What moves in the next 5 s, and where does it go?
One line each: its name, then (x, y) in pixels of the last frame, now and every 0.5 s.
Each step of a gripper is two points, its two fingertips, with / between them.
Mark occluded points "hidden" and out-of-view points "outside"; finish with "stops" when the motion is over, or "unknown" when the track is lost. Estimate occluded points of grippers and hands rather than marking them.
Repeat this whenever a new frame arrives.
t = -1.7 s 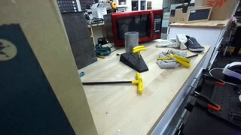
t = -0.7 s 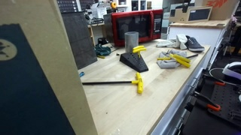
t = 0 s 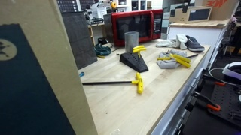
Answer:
gripper: (184, 12)/(184, 11) (184, 12)/(184, 11) (184, 12)/(184, 11) (184, 12)/(184, 11) (184, 12)/(184, 11) (184, 12)/(184, 11) (179, 15)/(179, 14) (172, 30)/(172, 29) (175, 43)/(178, 44) (178, 45)/(181, 47) (175, 46)/(180, 48)

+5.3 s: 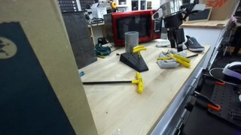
large yellow T-handle hex key: (179, 57) (179, 57) (179, 57) (180, 57) (180, 57) (180, 58) (181, 58) (183, 59) (184, 60) (172, 59) (161, 59)
gripper: (173, 48)/(180, 51) (173, 53)/(180, 57) (173, 60)/(178, 63) (175, 61)/(176, 62) (175, 59)/(178, 61) (176, 56)/(183, 61) (180, 60)/(186, 64) (182, 62)/(184, 63) (180, 61)/(182, 63) (168, 50)/(170, 51) (158, 38)/(158, 38)

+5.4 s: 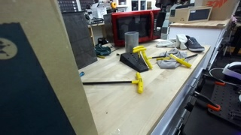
gripper: (156, 36)/(157, 36) (159, 37)/(159, 36) (171, 42)/(177, 42) (173, 43)/(181, 44) (170, 42)/(179, 44) (158, 45)/(167, 48) (152, 51)/(161, 54) (151, 53)/(160, 57) (150, 52)/(158, 56) (149, 52)/(158, 57) (147, 51)/(156, 57)

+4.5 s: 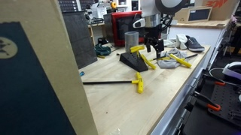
large yellow T-handle hex key: (152, 60) (152, 60) (152, 61) (152, 61) (152, 61) (152, 61) (152, 61) (151, 60) (150, 59) (149, 57) (148, 48)
small yellow T-handle hex key: (138, 53) (138, 53) (137, 53) (137, 53) (137, 53) (137, 53) (137, 53) (137, 53) (136, 53) (136, 53) (133, 59)
small yellow T-handle hex key: (137, 51) (137, 51) (137, 51) (136, 51) (136, 51) (136, 51) (136, 51) (136, 51) (136, 51) (136, 51) (135, 56)
gripper: (149, 52)/(158, 57) (148, 51)/(156, 57) (140, 52)/(149, 60) (143, 55)/(152, 63) (145, 52)/(154, 60) (149, 54)/(158, 61) (147, 57)/(156, 64) (147, 60)/(151, 64) (147, 62)/(149, 63) (145, 60)/(146, 61) (144, 51)/(145, 52)

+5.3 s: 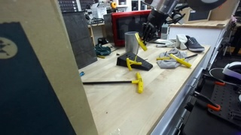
large yellow T-handle hex key: (147, 42) (143, 34) (137, 29) (131, 22) (130, 7) (136, 4) (126, 2) (122, 8) (120, 16) stops
small yellow T-handle hex key: (130, 64) (126, 71) (124, 76) stops
small yellow T-handle hex key: (135, 60) (134, 63) stops
gripper: (142, 44)/(143, 46) (139, 37)/(140, 39) (130, 31)/(131, 32) (124, 24)/(125, 25) (124, 7)/(124, 8) outside (123, 1)/(123, 2) (115, 9)/(115, 10) (116, 15)/(115, 16) (115, 14)/(115, 15) (114, 14)/(114, 14)

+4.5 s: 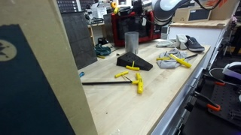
large yellow T-handle hex key: (119, 16) (120, 15) (123, 11) (125, 11) (126, 14) (126, 17) (128, 18) (130, 21) (132, 28) (133, 35) (133, 34)
gripper: (115, 14)/(115, 15) (114, 13)/(114, 14) (119, 8)/(119, 9) (122, 8)/(122, 9) (121, 12)/(121, 12) (119, 16)/(119, 16) (125, 15)/(124, 16) (127, 18)/(127, 18) (129, 27)/(129, 27) (130, 31)/(129, 33) (132, 29)/(131, 33)

